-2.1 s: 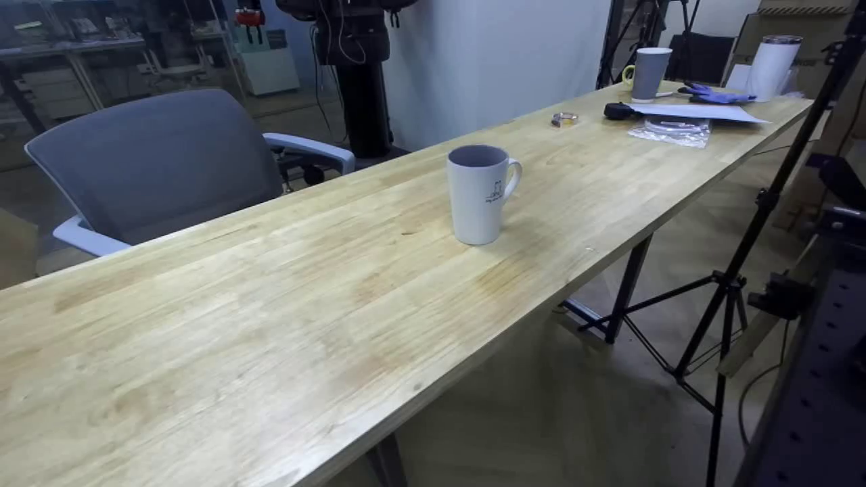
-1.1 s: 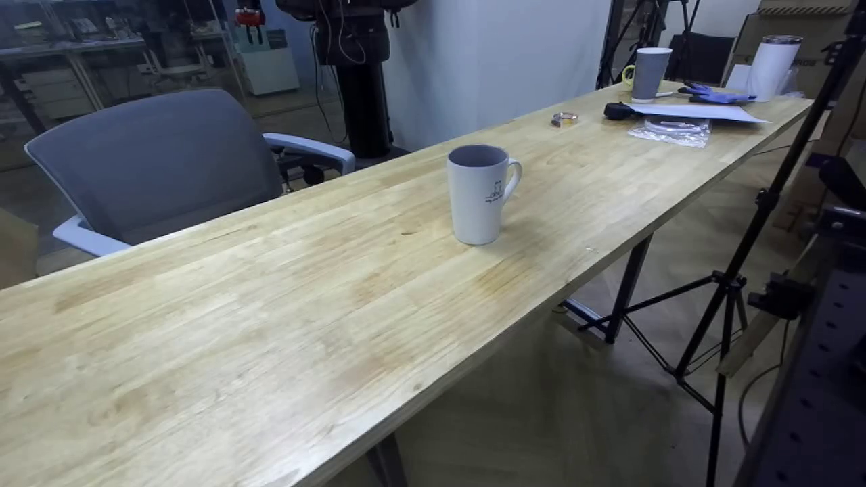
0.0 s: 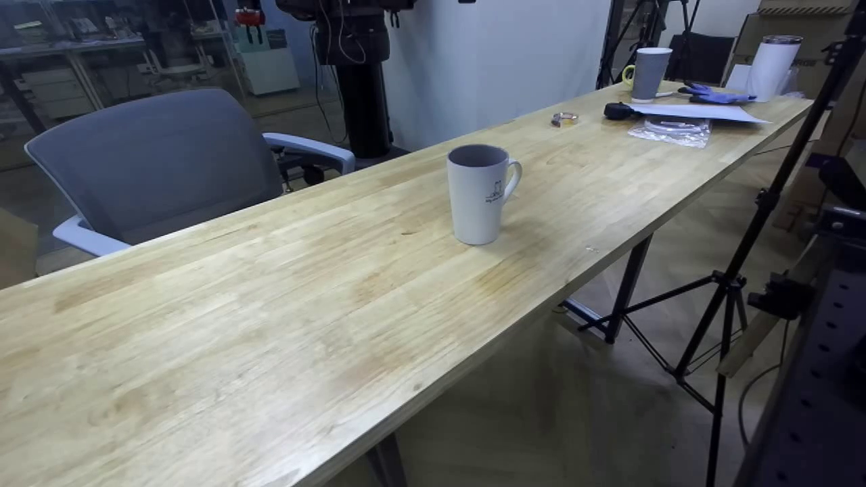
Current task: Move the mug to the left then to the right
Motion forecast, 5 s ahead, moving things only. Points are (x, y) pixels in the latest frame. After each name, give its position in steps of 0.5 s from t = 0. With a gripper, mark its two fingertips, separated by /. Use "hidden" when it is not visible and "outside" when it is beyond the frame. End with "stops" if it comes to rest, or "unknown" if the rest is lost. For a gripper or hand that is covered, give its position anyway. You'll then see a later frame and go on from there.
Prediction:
gripper: (464, 3)/(408, 9) (474, 60)/(426, 75) (482, 72)/(437, 89) (466, 85)/(419, 102) (469, 85)/(423, 102) (470, 102)/(424, 121) (480, 129)/(437, 151) (486, 143)/(446, 167) (480, 150)/(440, 176) (471, 164)/(431, 191) (471, 183)/(436, 208)

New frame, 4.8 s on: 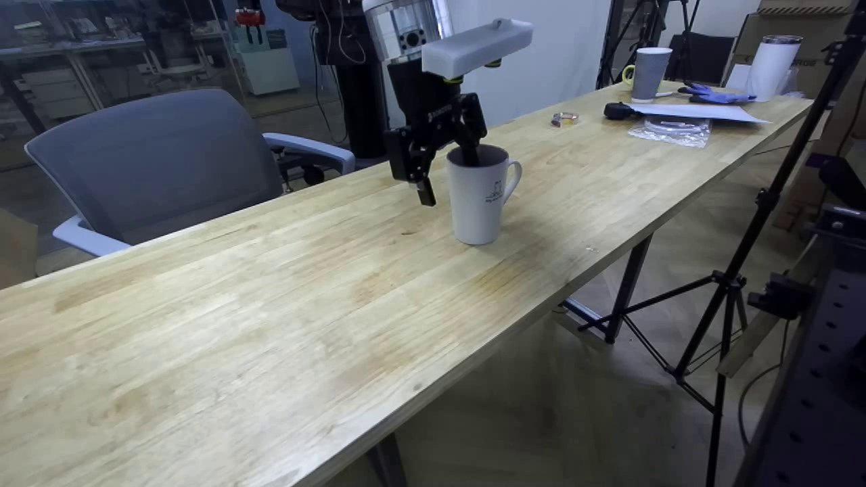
white mug with printed logo: (479, 193) (479, 193) (476, 193) (473, 186) (462, 164) (435, 162) (399, 178) (363, 194) (352, 204) (355, 212) (355, 214)
gripper: (472, 175)/(432, 202) (467, 194)/(444, 210) (460, 201)/(455, 204) (458, 197)/(454, 200) (445, 167)/(441, 170) (422, 154)/(417, 157) (379, 164)/(374, 166) (338, 196)/(333, 199) (332, 217)/(326, 221) (337, 222)/(332, 225) (351, 212)/(330, 227)

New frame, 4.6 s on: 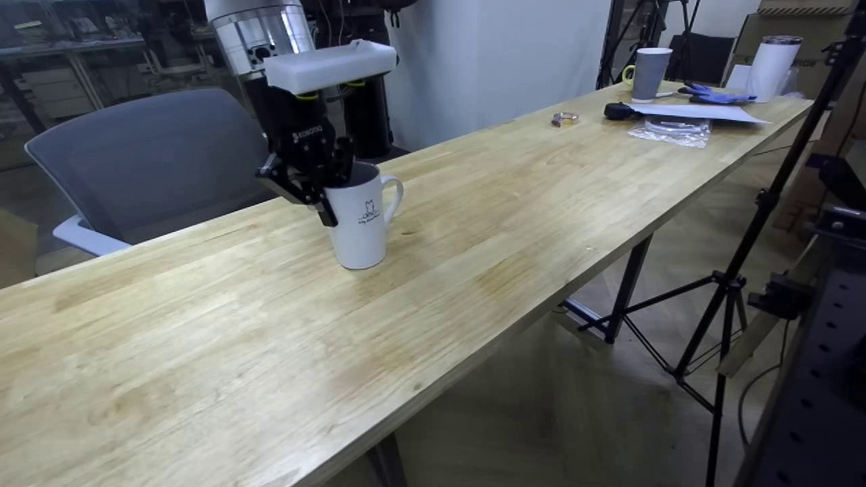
gripper: (337, 222)/(332, 225) (355, 209)/(330, 227) (357, 191)/(315, 228) (351, 183)/(309, 222) (340, 156)/(296, 193) (324, 115)/(276, 149) (323, 102)/(274, 135) (322, 98)/(265, 129) (334, 122)/(274, 152) (349, 139)/(294, 168) (354, 163)/(303, 194)

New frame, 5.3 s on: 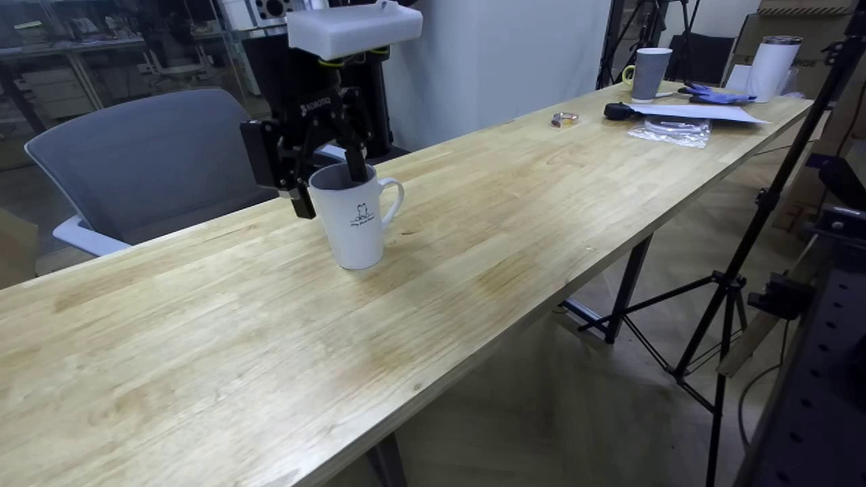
white mug with printed logo: (355, 214) (355, 214) (357, 214) (368, 215) (372, 214) (376, 207) (388, 196) (419, 181) (451, 169) (479, 162) (491, 165)
gripper: (358, 181)/(310, 214) (358, 188)/(311, 221) (358, 197)/(321, 224) (354, 210)/(341, 220) (352, 208)/(347, 212) (357, 201)/(353, 205) (364, 189)/(360, 192) (400, 173)/(396, 176) (434, 161)/(430, 163) (462, 154)/(458, 156) (476, 157)/(473, 160)

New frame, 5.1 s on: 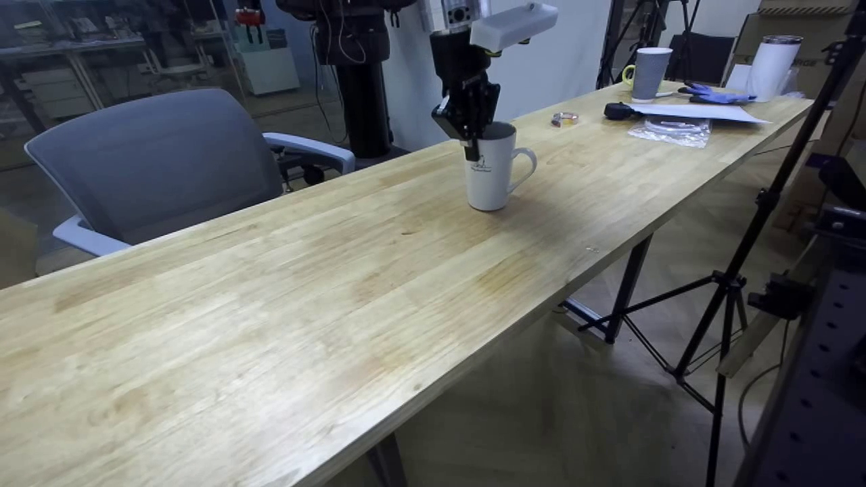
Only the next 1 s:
gripper: (477, 158)/(474, 160) (484, 148)/(468, 159) (481, 131)/(449, 152)

